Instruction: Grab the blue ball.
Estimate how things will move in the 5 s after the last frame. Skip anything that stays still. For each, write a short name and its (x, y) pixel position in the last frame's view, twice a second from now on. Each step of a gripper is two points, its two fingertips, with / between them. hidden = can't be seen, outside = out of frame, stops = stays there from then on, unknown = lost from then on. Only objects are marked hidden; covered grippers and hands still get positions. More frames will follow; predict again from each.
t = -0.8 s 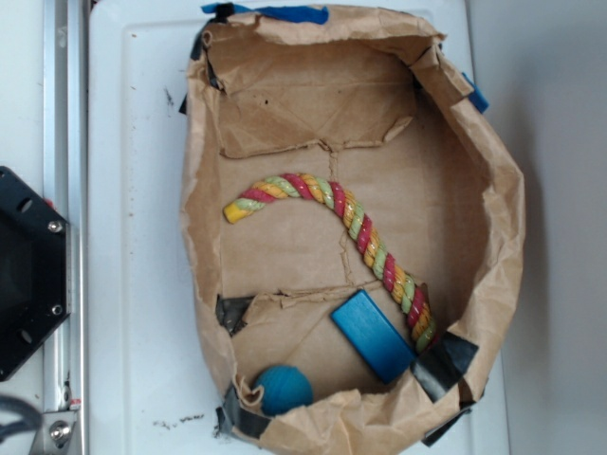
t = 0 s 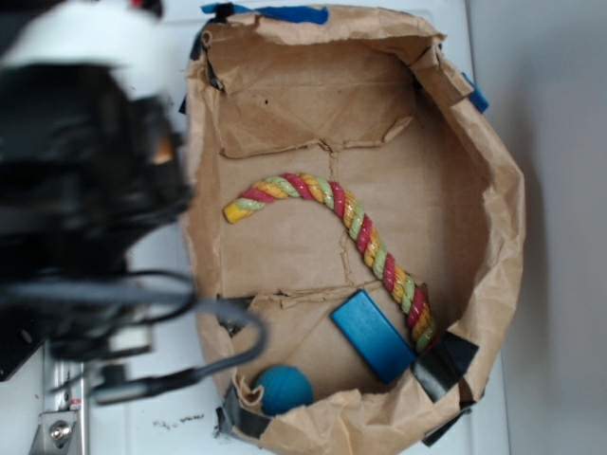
robot's right gripper: (123, 179)/(134, 319) (210, 201)/(270, 314) (172, 241)/(247, 345) (226, 242)/(304, 331) (267, 252)/(340, 332) (270, 270)/(339, 343) (270, 272)/(340, 344) (285, 299)/(343, 371) (281, 333)/(335, 414) (265, 352)/(319, 434) (256, 350)/(306, 430)

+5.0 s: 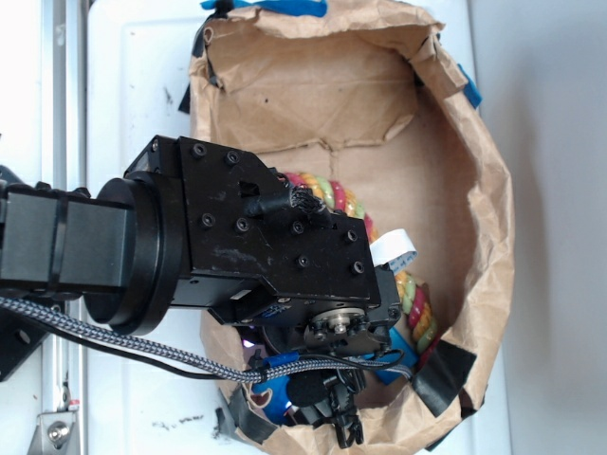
blue ball: (283, 396) (281, 393) (284, 396) (285, 395) (285, 391) (285, 386) (282, 382) (286, 323) hidden hidden (280, 228)
robot's right gripper: (256, 350)/(306, 430) (268, 346)/(319, 422) (270, 364)/(321, 438) (270, 376)/(318, 450) (275, 382)/(308, 432) (283, 390)/(305, 422) (287, 384)/(303, 410) (298, 297)/(319, 321) (301, 232)/(327, 254) (283, 215)/(311, 238) (302, 206)/(327, 235)

